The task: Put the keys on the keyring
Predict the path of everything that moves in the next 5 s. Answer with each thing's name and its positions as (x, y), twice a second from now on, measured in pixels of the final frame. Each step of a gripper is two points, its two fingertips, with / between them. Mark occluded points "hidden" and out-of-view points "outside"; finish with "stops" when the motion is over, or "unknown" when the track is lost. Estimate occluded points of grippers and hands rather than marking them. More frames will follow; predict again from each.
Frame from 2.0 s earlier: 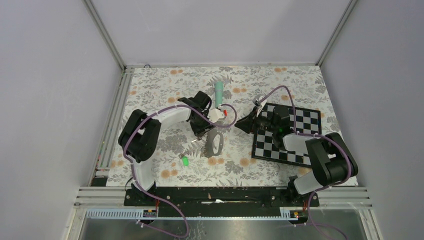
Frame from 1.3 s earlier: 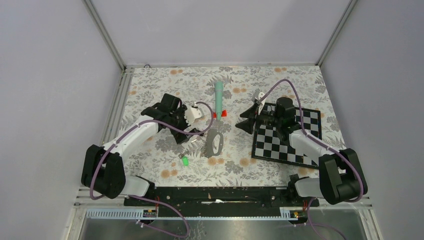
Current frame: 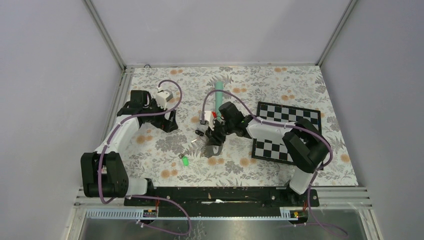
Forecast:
grey metal keyring plate: (213, 143) (213, 143) (213, 143) (213, 143) (213, 143) (213, 143) (210, 139) (210, 135) (215, 135) (221, 133) (222, 133)
key with black tag: (197, 136) (197, 136) (197, 136) (197, 136) (197, 136) (197, 136) hidden (219, 131) stops
robot's left gripper: (165, 120)/(177, 127) (162, 117)/(175, 124) (163, 117)/(176, 124) (163, 117)/(176, 124) (163, 117)/(176, 124) (166, 118)/(177, 125) (185, 116)/(188, 122) (209, 116)/(209, 120) (215, 120)/(215, 125) (218, 123)/(217, 128) (218, 125)/(218, 128)
robot's right gripper: (207, 144)/(208, 139) (208, 145)/(208, 140) (204, 143)/(205, 139) (204, 142)/(205, 139) (204, 141)/(204, 141) (205, 141)/(205, 141) (207, 131)/(207, 131) (212, 124)/(212, 124) (217, 125)/(217, 125) stops

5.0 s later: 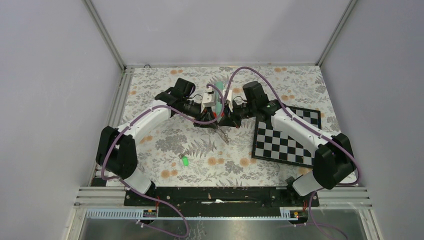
robot's left gripper: (218, 125)/(218, 128) (219, 126)/(218, 128) (219, 126)/(219, 128) (219, 126)/(219, 127) (220, 128)/(220, 128) (222, 123)/(222, 124) (223, 123)/(223, 123) (223, 123)/(223, 123) (222, 119)/(222, 124) (227, 126)/(224, 135) (227, 127)/(225, 134)
robot's right gripper: (219, 124)/(219, 124) (219, 123)/(219, 123) (219, 124)/(219, 124) (219, 124)/(219, 124) (224, 124)/(224, 118) (223, 128)/(223, 123) (223, 124)/(223, 124) (223, 124)/(223, 124) (226, 127)/(226, 127) (229, 129)/(229, 129) (229, 130)/(229, 130)

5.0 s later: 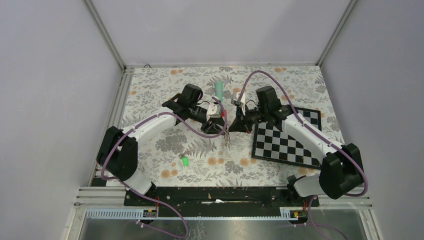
grey metal keyring plate: (227, 138) (226, 139) (225, 139) (226, 136) (230, 133) (231, 133) (228, 133) (231, 135) (236, 136) stops
robot's left gripper: (227, 127)/(225, 134) (227, 126)/(226, 131) (228, 129)/(228, 130) (229, 129)/(229, 130) (229, 125)/(229, 126) (229, 124)/(229, 124) (229, 124)/(229, 124) (229, 120)/(228, 130) (218, 123)/(217, 136) (212, 124)/(211, 137) (218, 121)/(217, 134)
robot's right gripper: (229, 130)/(229, 130) (229, 133)/(229, 133) (229, 132)/(229, 132) (230, 130)/(230, 125) (231, 128)/(232, 122) (230, 127)/(231, 123) (230, 126)/(230, 126) (234, 128)/(234, 128) (237, 132)/(237, 132) (235, 133)/(235, 133) (240, 124)/(240, 124)

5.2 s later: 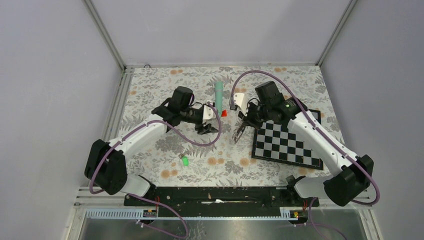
grey metal keyring plate: (239, 132) (237, 135) (235, 139) (235, 140) (235, 140) (236, 140) (236, 140) (235, 142) stops
key with green tag: (184, 160) (184, 160) (184, 160) (184, 160) (184, 160) (184, 160) (184, 160) (185, 159) (191, 152) (193, 155) (193, 159)
key with black tag: (239, 131) (238, 133) (238, 134) (236, 135) (234, 136) (233, 136) (235, 136) stops
robot's left gripper: (219, 119)/(218, 131) (219, 120)/(219, 132) (205, 130)/(203, 141) (186, 149)/(183, 156) (185, 152)/(181, 159) (185, 153)/(182, 159) (184, 155)/(183, 158) (183, 155)/(183, 156) (191, 148)/(191, 148) (191, 153)/(191, 153) (191, 156)/(191, 156)
robot's right gripper: (244, 125)/(244, 125) (244, 129)/(244, 129) (240, 134)/(240, 134) stops

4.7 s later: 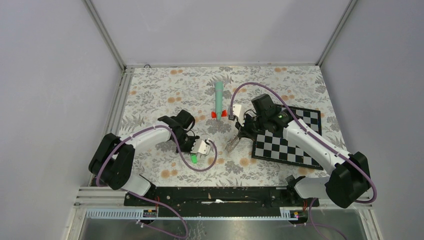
grey metal keyring plate: (233, 143) (233, 143) (234, 143) (234, 142) (235, 142) (236, 141) (236, 141) (237, 141) (232, 138) (228, 135) (229, 136)
key with green tag: (193, 157) (193, 160) (192, 162) (192, 163) (192, 163) (192, 163) (193, 163) (193, 161) (205, 147) (216, 133) (211, 140)
robot's left gripper: (192, 154)/(191, 154) (191, 157)/(190, 158) (189, 160)/(188, 161) (189, 160)/(188, 162) (188, 159)/(187, 163) (189, 159)/(187, 164) (188, 160)/(188, 163) (188, 162)/(188, 162) (198, 149)/(198, 149) (213, 135)/(213, 135) (210, 134)/(210, 134)
robot's right gripper: (238, 136)/(238, 136) (238, 136)/(238, 136) (238, 136)/(238, 136) (238, 136)/(238, 136) (239, 137)/(239, 137) (239, 137)/(239, 137) (239, 137)/(239, 137) (239, 137)/(239, 137) (236, 138)/(236, 138) (229, 131)/(229, 131) (231, 131)/(231, 131)

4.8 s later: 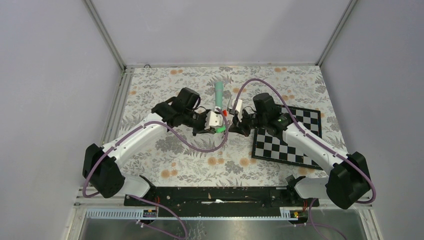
grey metal keyring plate: (227, 135) (233, 137) (234, 140) (233, 141) (233, 142) (233, 142) (233, 142) (230, 139) stops
key with green tag: (220, 130) (197, 155) (200, 155) (200, 155) (200, 155) (200, 155) (206, 145) (215, 137) (222, 136) (225, 133) (224, 129)
robot's left gripper: (215, 132)/(215, 132) (193, 155)/(193, 155) (194, 153)/(194, 155) (194, 152)/(194, 155) (194, 152)/(194, 155) (194, 154)/(194, 154) (200, 145)/(200, 145) (214, 135)/(214, 135) (221, 136)/(221, 136) (224, 132)/(224, 133) (222, 129)/(222, 130)
robot's right gripper: (229, 130)/(229, 130) (236, 133)/(236, 133) (238, 134)/(238, 134) (238, 135)/(238, 135) (238, 135)/(238, 135) (238, 135)/(238, 135) (238, 137)/(238, 137) (234, 131)/(234, 131) (231, 131)/(231, 131) stops

